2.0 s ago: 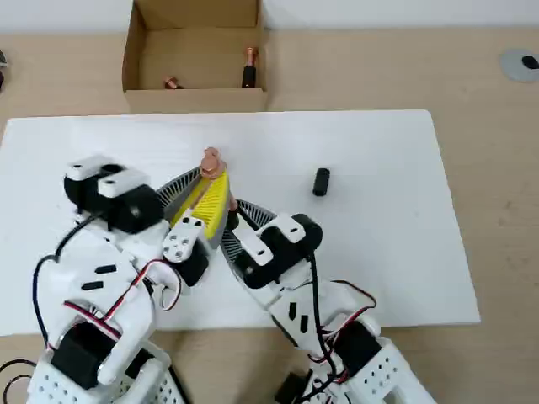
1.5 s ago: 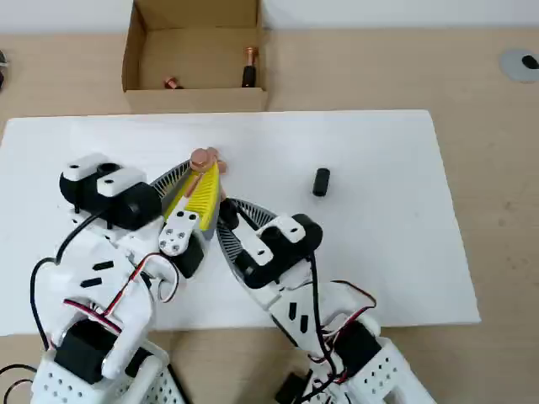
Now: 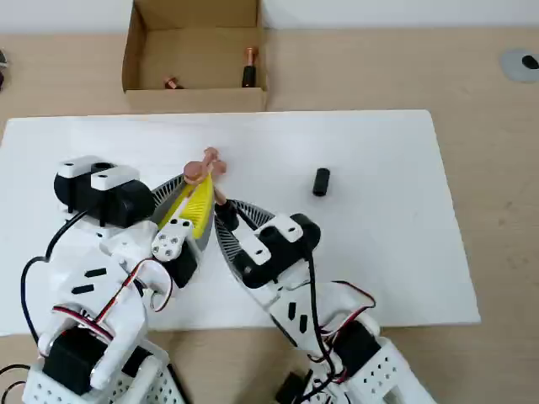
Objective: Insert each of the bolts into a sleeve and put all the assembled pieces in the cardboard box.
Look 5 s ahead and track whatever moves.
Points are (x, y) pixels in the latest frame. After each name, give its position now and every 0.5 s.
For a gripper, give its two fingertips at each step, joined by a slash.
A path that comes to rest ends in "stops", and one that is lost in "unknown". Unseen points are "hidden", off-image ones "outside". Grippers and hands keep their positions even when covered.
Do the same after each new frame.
copper bolt: (208, 187) (208, 189) (209, 191) (212, 195) (218, 201) (227, 208) (228, 212) (227, 215) (237, 213) (252, 189) (259, 167)
black sleeve: (227, 215) (227, 215) (227, 215) (228, 215) (229, 215) (231, 216) (231, 218) (230, 219) (237, 212) (252, 189) (259, 166)
left gripper: (186, 174)/(210, 174) (186, 175)/(209, 175) (186, 177)/(209, 177) (190, 180)/(212, 182) (198, 186)/(219, 187) (209, 192)/(228, 193) (210, 194)/(230, 194) (200, 199)/(227, 198) (173, 205)/(210, 200) (136, 200)/(171, 188) (124, 203)/(154, 188)
right gripper: (215, 215)/(231, 200) (215, 215)/(230, 200) (215, 215)/(230, 199) (217, 215)/(230, 199) (219, 215)/(232, 199) (222, 216)/(235, 199) (222, 217)/(236, 200) (221, 218)/(235, 201) (227, 211)/(243, 195) (239, 187)/(257, 172) (239, 138)/(257, 124)

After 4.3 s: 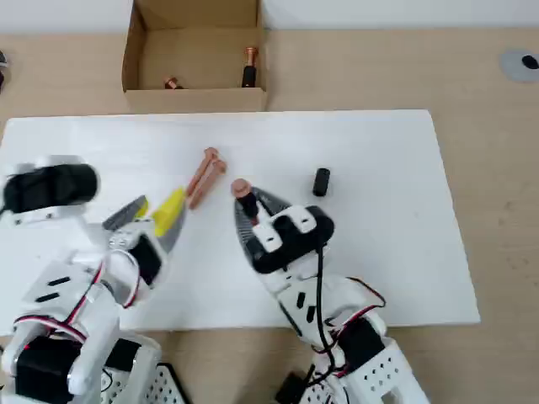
copper bolt: (248, 205) (259, 167) hidden hidden hidden hidden (211, 88) stops
black sleeve: (248, 204) (259, 166) hidden hidden hidden hidden (211, 89) stops
left gripper: (145, 197)/(183, 189) (122, 204)/(153, 188) (126, 203)/(156, 189) (129, 205)/(158, 192) (131, 211)/(159, 198) (131, 215)/(159, 202) (131, 215)/(159, 202) (139, 212)/(162, 204) (155, 189)/(179, 182) (172, 166)/(195, 160) (179, 154)/(203, 147)
right gripper: (235, 202)/(253, 188) (244, 163)/(263, 148) (232, 99)/(248, 88) (221, 65)/(236, 57) (216, 73)/(232, 67) (218, 71)/(241, 62) (221, 61)/(263, 34) (244, 55)/(286, 32) (280, 89)/(319, 74) (316, 124)/(351, 116) (328, 166)/(363, 163)

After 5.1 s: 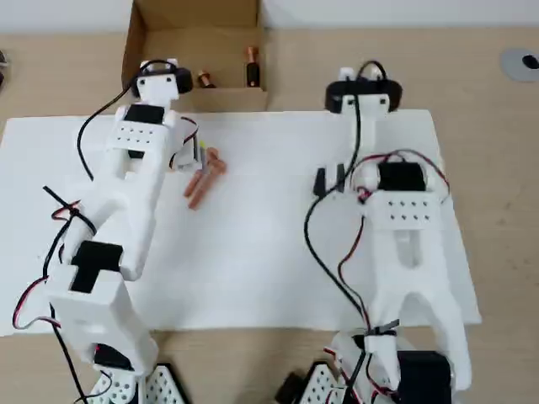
copper bolt: (200, 172) (199, 172) (196, 171) (190, 168) (196, 170) (201, 172) (201, 173) (201, 173) (201, 173) (200, 172) (192, 167)
left gripper: (180, 151)/(204, 145) (186, 151)/(208, 149) (190, 152)/(211, 153) (191, 155)/(214, 158) (196, 157)/(216, 162) (200, 158)/(217, 164) (200, 159)/(212, 164) (200, 159)/(212, 164) (200, 159)/(212, 164) (199, 158)/(212, 163) (196, 150)/(209, 155)
right gripper: (329, 175)/(364, 173) (319, 179)/(353, 180) (312, 182)/(345, 185) (311, 183)/(342, 182) (302, 183)/(335, 181) (297, 183)/(331, 180) (307, 180)/(333, 181) (307, 178)/(332, 180) (308, 177)/(331, 179) (309, 177)/(331, 178) (311, 173)/(333, 173)

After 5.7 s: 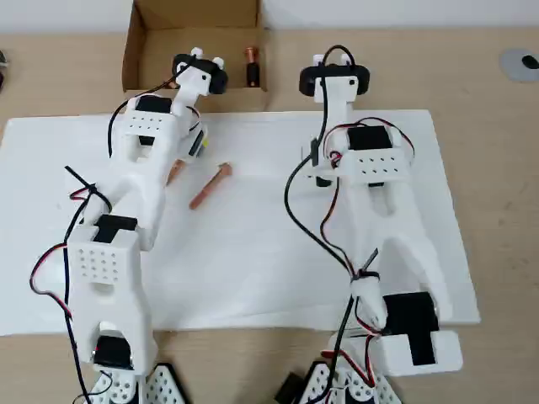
copper bolt: (182, 162) (177, 160) (173, 158) (167, 161) (157, 171) (142, 179) (130, 184) (130, 187) (135, 201) (157, 221) (157, 247)
copper bolt: (211, 186) (199, 183) (188, 180) (182, 179) (182, 179) (182, 179) (182, 180) (176, 186) (173, 189) (173, 189) hidden
black sleeve: (324, 174) hidden hidden hidden hidden hidden hidden hidden hidden hidden (351, 219)
white paper sheet: (253, 220) (251, 218) (250, 216) (244, 222) (238, 228) (240, 231) (250, 224) (253, 224) (251, 233) (251, 236) (254, 231)
left gripper: (192, 139)/(205, 144) (186, 138)/(200, 143) (180, 137)/(194, 141) (174, 142)/(189, 148) (163, 153)/(178, 159) (148, 165)/(164, 173) (134, 173)/(149, 180) (133, 175)/(148, 182) (138, 189)/(153, 197) (160, 210)/(175, 218) (158, 235)/(174, 242)
right gripper: (313, 167)/(334, 167) (320, 161)/(341, 160) (327, 155)/(348, 153) (323, 180)/(343, 176) (316, 209)/(336, 202) (321, 217)/(339, 209) (341, 180)/(361, 173) (339, 174)/(361, 167) (328, 212)/(356, 201) (328, 216)/(361, 204) (332, 219)/(364, 202)

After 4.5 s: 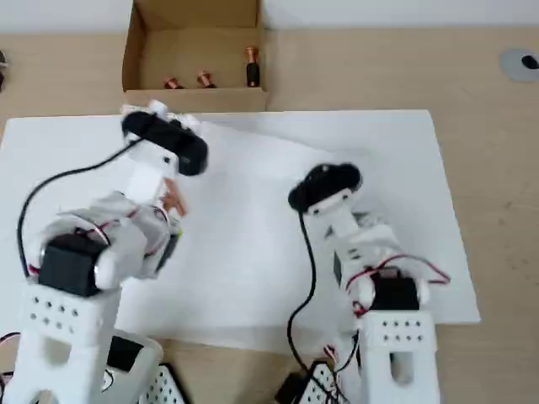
copper bolt: (157, 221) (157, 247) (141, 245) (141, 245) (141, 245) (141, 245) (141, 245) (141, 245) (141, 245) (142, 240) (146, 214)
black sleeve: hidden (351, 219) (349, 221) (349, 223) (348, 232) (349, 234) (349, 235) (350, 235) (353, 234) (357, 234) hidden
left gripper: (160, 210)/(175, 218) (158, 235)/(174, 242) (143, 232)/(159, 240) (143, 232)/(159, 240) (143, 232)/(159, 240) (143, 232)/(159, 240) (143, 232)/(159, 240) (143, 232)/(159, 240) (143, 232)/(159, 240) (143, 227)/(159, 234) (144, 200)/(160, 204)
right gripper: (328, 216)/(361, 204) (332, 219)/(364, 202) (329, 220)/(360, 202) (330, 222)/(361, 204) (332, 228)/(363, 209) (338, 217)/(371, 198) (337, 230)/(368, 209) (336, 238)/(365, 218) (340, 239)/(363, 221) (350, 229)/(368, 215) (365, 193)/(385, 181)

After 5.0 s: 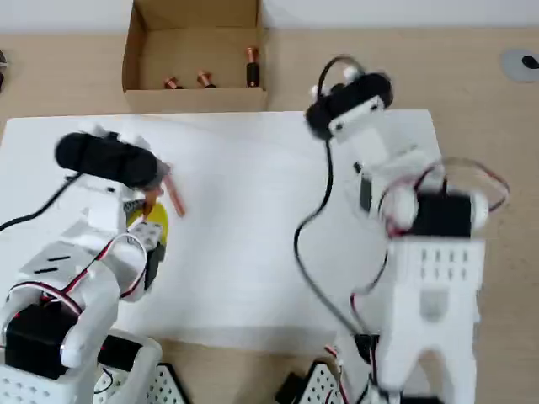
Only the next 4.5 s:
copper bolt: (146, 214) (157, 183) (174, 150) (215, 175) (217, 182) (195, 195) (193, 195) (213, 195) (226, 199) (232, 206)
black sleeve: hidden hidden (266, 223) (248, 231) (244, 234) (245, 234) (251, 229) stops
left gripper: (144, 200)/(160, 204) (155, 169)/(170, 170) (169, 139)/(185, 138) (209, 164)/(225, 165) (208, 171)/(225, 172) (177, 180)/(198, 178) (173, 183)/(197, 180) (194, 182)/(215, 179) (208, 185)/(227, 183) (216, 191)/(235, 190)
right gripper: (365, 193)/(385, 181) (323, 200)/(344, 191) (254, 227)/(273, 215) (236, 234)/(255, 220) (232, 237)/(252, 222) (233, 239)/(253, 225) (240, 234)/(259, 220) stops

